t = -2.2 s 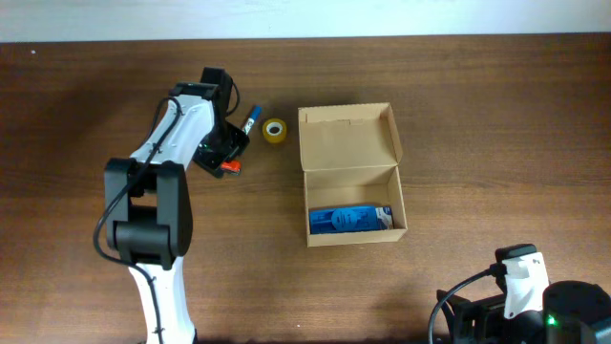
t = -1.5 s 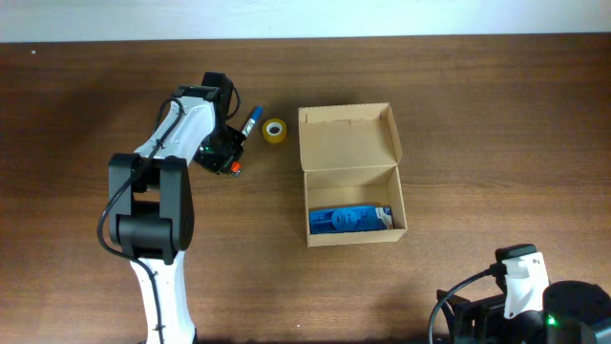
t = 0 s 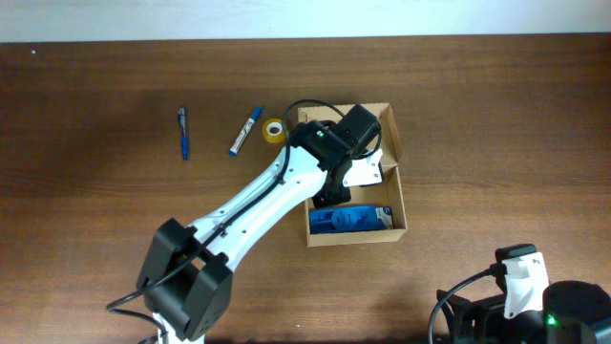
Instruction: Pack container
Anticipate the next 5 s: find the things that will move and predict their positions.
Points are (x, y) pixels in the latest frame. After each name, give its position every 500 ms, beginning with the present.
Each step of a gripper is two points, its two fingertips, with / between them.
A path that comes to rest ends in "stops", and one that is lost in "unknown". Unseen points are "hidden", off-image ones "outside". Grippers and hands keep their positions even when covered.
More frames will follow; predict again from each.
robot's left gripper: (327, 184)/(329, 192) (324, 185)/(325, 193) (322, 180)/(326, 206) (318, 149)/(329, 177) (250, 128)/(276, 129) (265, 130)/(286, 123) (262, 140)/(281, 132) (259, 142)/(276, 134) (267, 138)/(272, 136) (267, 140)/(267, 140) (258, 128)/(296, 113)

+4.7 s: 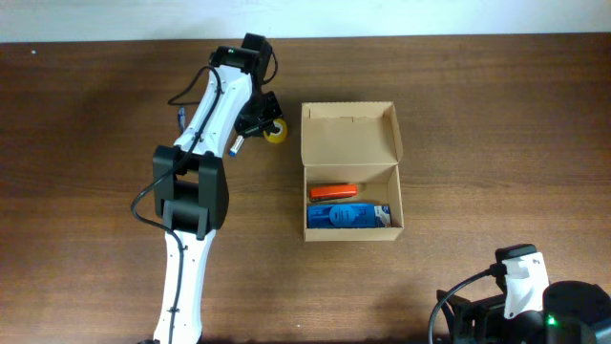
yellow tape roll: (275, 131) (275, 131) (276, 130) (277, 128) (275, 127) (277, 124) (280, 119) (280, 117) (277, 119) (270, 124) (264, 129)
robot's left gripper: (267, 136)/(269, 135) (264, 130)/(301, 115) (271, 142)/(297, 129) (276, 143)/(291, 136) (263, 137)/(291, 124) (261, 133)/(288, 120) (266, 132)/(293, 120) (269, 124)/(296, 112) (271, 131)/(291, 122) (255, 142)/(279, 134) (252, 135)/(277, 127)

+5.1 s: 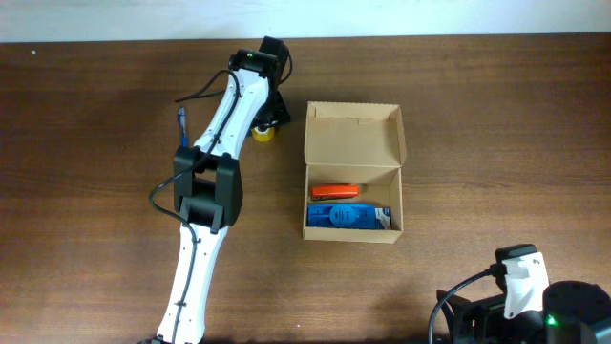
yellow tape roll: (263, 130) (265, 129) (261, 120) hidden hidden hidden (384, 198) hidden (378, 183) hidden (374, 189)
robot's left gripper: (252, 135)/(277, 126) (257, 134)/(278, 126) (253, 124)/(273, 117) (300, 104)/(324, 103) (278, 133)/(304, 132) (359, 169)/(382, 176) (382, 186)/(404, 196) (362, 174)/(385, 179) (367, 176)/(393, 182) (360, 189)/(395, 200) (333, 174)/(372, 186)

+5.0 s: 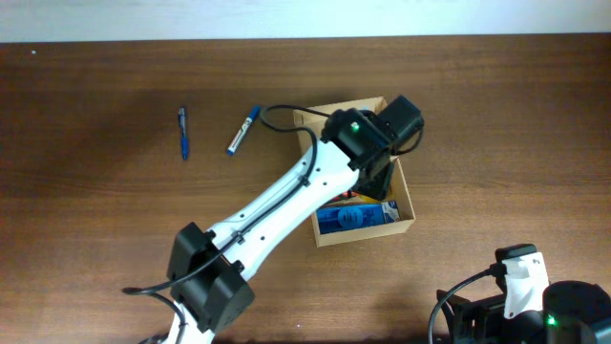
blue and white marker: (243, 130) hidden hidden (243, 130) (247, 135) (274, 144) hidden hidden hidden (346, 204) (346, 204)
robot's left gripper: (333, 174)/(372, 186) (247, 168)/(287, 168) (239, 121)/(268, 139) (235, 125)/(260, 139) (246, 135)/(253, 138) (265, 127)/(268, 129) (342, 175)/(344, 178) (356, 207)/(357, 210) (353, 201)/(360, 223) (262, 156)/(283, 170) (177, 149)/(202, 147)

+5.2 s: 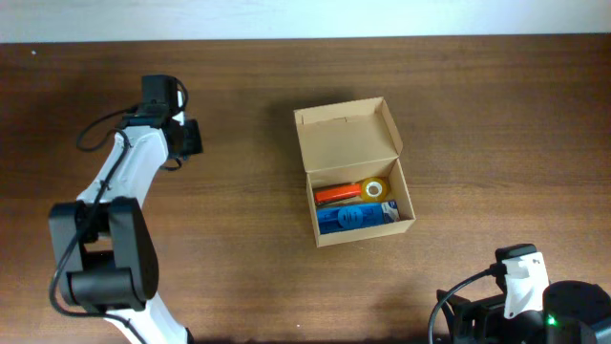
blue ballpoint pen: (183, 133) (191, 135) (198, 138) (204, 140) hidden hidden hidden (358, 203) stops
robot's left gripper: (170, 147)/(193, 143) (178, 143)/(194, 141) (193, 148)/(194, 148) (238, 140)/(240, 140) (346, 179)/(347, 180) (353, 207)/(353, 208) (355, 191)/(360, 209) (291, 125)/(291, 125) (241, 117)/(241, 117) (238, 117)/(238, 117) (235, 116)/(235, 116)
robot's right gripper: (440, 294)/(495, 280) (440, 294)/(495, 280) (440, 294)/(495, 280) (440, 294)/(495, 280) (440, 294)/(495, 280) (440, 294)/(495, 280) (440, 294)/(495, 280) (439, 290)/(494, 276) (464, 226)/(469, 226) (430, 174)/(430, 174) (410, 179)/(410, 179)

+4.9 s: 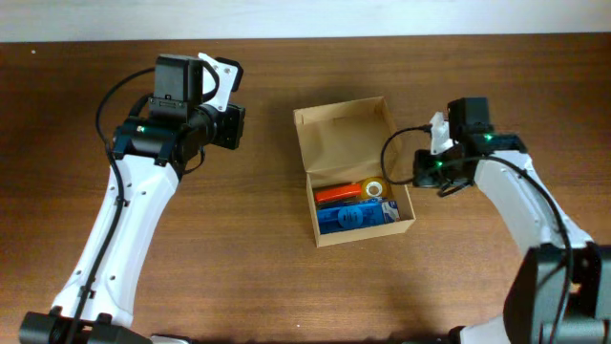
orange stapler: (338, 194) (321, 197) (308, 199) (309, 197) (309, 195) (309, 195) (309, 195) hidden hidden hidden hidden
yellow tape roll: (374, 189) (357, 192) (344, 195) (346, 196) (347, 196) (347, 195) (347, 195) hidden hidden hidden hidden
blue and white marker: (346, 204) (328, 207) (314, 210) (315, 208) (315, 206) (315, 206) (315, 206) hidden hidden hidden hidden
blue ballpoint pen: (358, 203) (341, 206) (327, 208) (328, 207) (328, 206) (327, 206) (327, 206) hidden hidden hidden hidden
cardboard box with lid: (354, 171) (336, 175) (321, 177) (324, 174) (325, 172) (324, 174) (325, 187) (326, 202) stops
flat blue package: (357, 217) (340, 221) (325, 223) (325, 222) (324, 221) (324, 221) (324, 221) hidden hidden hidden hidden
robot's left gripper: (235, 116)/(235, 116) (235, 116)/(235, 116) (227, 127)/(227, 127) (262, 140)/(262, 140) (284, 108)/(284, 108) (290, 103)/(290, 103) (286, 109)/(286, 109) (288, 151)/(288, 151) (287, 185)/(287, 185) (289, 217)/(289, 217) (287, 219)/(287, 219)
robot's right gripper: (419, 175)/(419, 175) (376, 185)/(376, 185) (385, 140)/(385, 140) (379, 139)/(379, 139) (365, 135)/(365, 135) (358, 117)/(358, 117) (371, 136)/(371, 136) (368, 179)/(368, 179) (376, 203)/(376, 203) (362, 220)/(362, 220) (362, 220)/(362, 220)

